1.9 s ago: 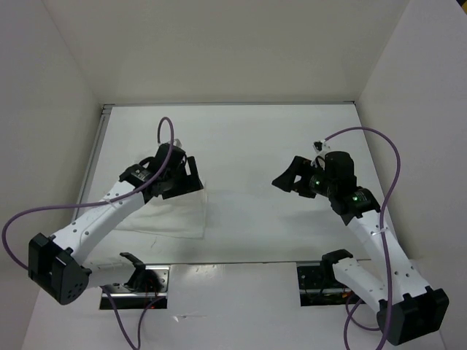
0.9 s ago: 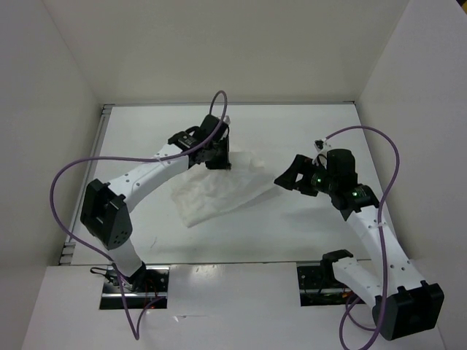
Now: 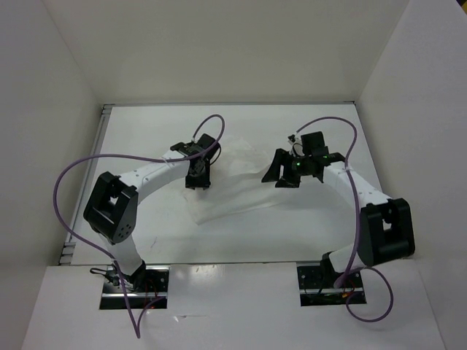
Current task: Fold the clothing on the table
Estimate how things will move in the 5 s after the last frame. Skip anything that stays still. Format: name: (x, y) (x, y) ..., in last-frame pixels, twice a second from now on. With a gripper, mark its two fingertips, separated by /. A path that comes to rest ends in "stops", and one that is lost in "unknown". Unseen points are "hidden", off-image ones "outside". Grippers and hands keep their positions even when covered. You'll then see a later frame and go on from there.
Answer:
white pleated skirt: (232, 182) (231, 181) (232, 178) (246, 177) (256, 167) (257, 159) (256, 159) (255, 159) (253, 160) (252, 161) (256, 159)
robot's left gripper: (195, 187)/(203, 188) (187, 186)/(200, 189) (189, 183)/(189, 183) (224, 192)/(224, 192) (227, 190)/(227, 190) (220, 180)/(229, 182) (211, 177)/(221, 180) (216, 180)/(225, 184) (222, 183)/(228, 187) (227, 194)/(234, 198) (249, 177)/(249, 177)
robot's right gripper: (262, 180)/(274, 185) (254, 186)/(267, 190) (253, 187)/(265, 190) (253, 182)/(261, 185) (266, 180)/(266, 180) (265, 148)/(265, 148) (270, 157)/(272, 157) (269, 160)/(271, 161) (268, 160)/(271, 161) (268, 162)/(271, 163) (273, 160)/(276, 162)

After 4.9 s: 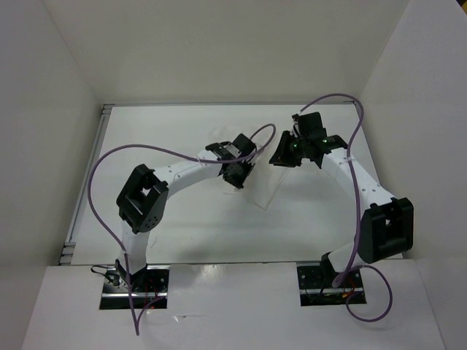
white pleated skirt: (252, 162) (281, 143) (256, 186) (247, 198) (241, 193) (239, 189) (240, 184) (251, 169) (254, 164) stops
robot's left gripper: (241, 186)/(241, 186) (271, 95)/(271, 95) (208, 212)/(210, 212) (213, 215)/(216, 216) (212, 212)/(219, 214) (205, 161)/(215, 161) (200, 203)/(200, 203) (214, 190)/(214, 190) (203, 165)/(213, 165) (227, 156)/(239, 156) (235, 163)/(247, 163)
robot's right gripper: (271, 162)/(274, 163) (313, 141)/(320, 146) (306, 152)/(314, 157) (286, 192)/(287, 193) (275, 195)/(276, 195) (279, 138)/(286, 141) (274, 170)/(283, 173) (275, 182)/(284, 185) (276, 192)/(285, 195) (271, 189)/(280, 192) (271, 188)/(280, 191)

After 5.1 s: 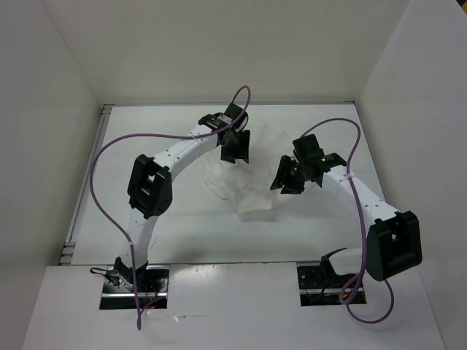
white pleated skirt: (253, 163) (253, 163) (255, 169) (238, 187) (238, 177) (242, 163) (244, 157) (244, 157) (248, 155) (234, 166) (221, 177)
robot's left gripper: (236, 162)/(248, 162) (239, 174)/(239, 174) (224, 155)/(224, 155) (192, 213)/(196, 213) (203, 206)/(203, 206) (216, 175)/(216, 175) (204, 160)/(217, 160) (204, 175)/(211, 175) (226, 155)/(226, 155) (186, 190)/(193, 188) (179, 194)/(188, 191)
robot's right gripper: (271, 188)/(281, 191) (274, 187)/(280, 189) (275, 188)/(280, 189) (274, 185)/(280, 186) (270, 195)/(275, 197) (285, 161)/(290, 164) (270, 149)/(277, 151) (268, 164)/(275, 166) (270, 162)/(277, 164) (271, 163)/(279, 165) (267, 174)/(275, 176)

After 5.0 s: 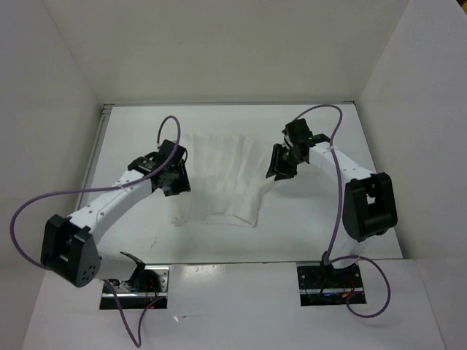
white pleated skirt: (220, 178) (222, 175) (242, 156) (244, 155) (244, 155) (243, 155) (249, 155) (245, 155) (243, 155) stops
robot's left gripper: (180, 192)/(189, 190) (195, 193)/(195, 193) (219, 174)/(219, 174) (212, 178)/(212, 178) (211, 180)/(211, 180) (210, 176)/(210, 176) (201, 184)/(211, 182) (208, 187)/(219, 184) (205, 191)/(215, 189) (197, 192)/(208, 190) (200, 192)/(210, 190)
robot's right gripper: (267, 177)/(274, 179) (258, 191)/(264, 193) (277, 160)/(282, 162) (284, 180)/(290, 182) (276, 189)/(281, 191) (275, 192)/(275, 192) (288, 180)/(288, 180) (281, 185)/(281, 185) (273, 189)/(273, 189) (273, 192)/(273, 192) (271, 195)/(271, 195)

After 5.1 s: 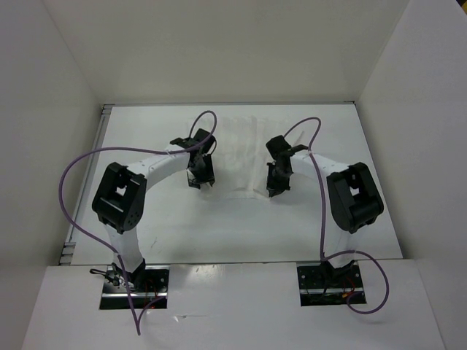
white pleated skirt: (241, 155) (241, 155) (240, 155) (240, 155) (240, 157) (240, 158) (240, 160) (244, 156) (243, 94) (241, 133) (238, 175)
robot's left gripper: (201, 187)/(211, 185) (200, 184)/(211, 183) (197, 186)/(208, 185) (196, 190)/(203, 190) (202, 187)/(202, 187) (193, 179)/(193, 179) (197, 194)/(197, 194) (205, 184)/(205, 184) (199, 76)/(199, 76) (184, 120)/(184, 120) (190, 133)/(190, 133)
robot's right gripper: (270, 196)/(270, 196) (269, 195)/(269, 195) (269, 196)/(269, 196) (269, 196)/(269, 196) (270, 196)/(270, 196) (284, 178)/(284, 178) (288, 184)/(288, 184) (284, 181)/(284, 181) (305, 78)/(305, 78) (309, 115)/(309, 115) (294, 131)/(294, 131)

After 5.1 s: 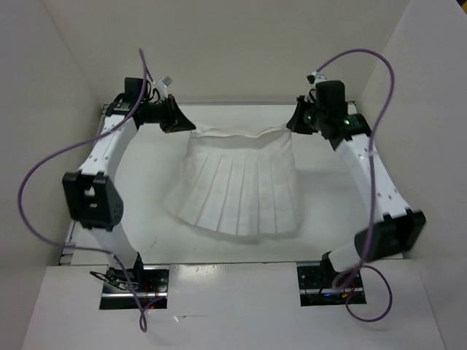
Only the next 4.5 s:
white pleated skirt: (238, 184) (238, 104) (233, 189) (245, 192) (246, 189) (241, 199) (244, 198) (239, 191) (236, 180) (236, 177)
robot's left gripper: (195, 127)/(195, 127) (186, 100)/(186, 100) (192, 218)/(192, 218) (196, 190)/(196, 190) (193, 197)/(193, 197) (190, 217)/(190, 217) (196, 191)/(196, 191) (195, 191)/(195, 191) (188, 187)/(188, 187) (192, 182)/(192, 182)
robot's right gripper: (289, 124)/(289, 124) (300, 97)/(300, 97) (281, 214)/(281, 214) (288, 215)/(288, 215) (293, 199)/(293, 199) (297, 217)/(297, 217) (295, 198)/(295, 198) (287, 182)/(287, 182) (283, 178)/(283, 178) (284, 173)/(284, 173)

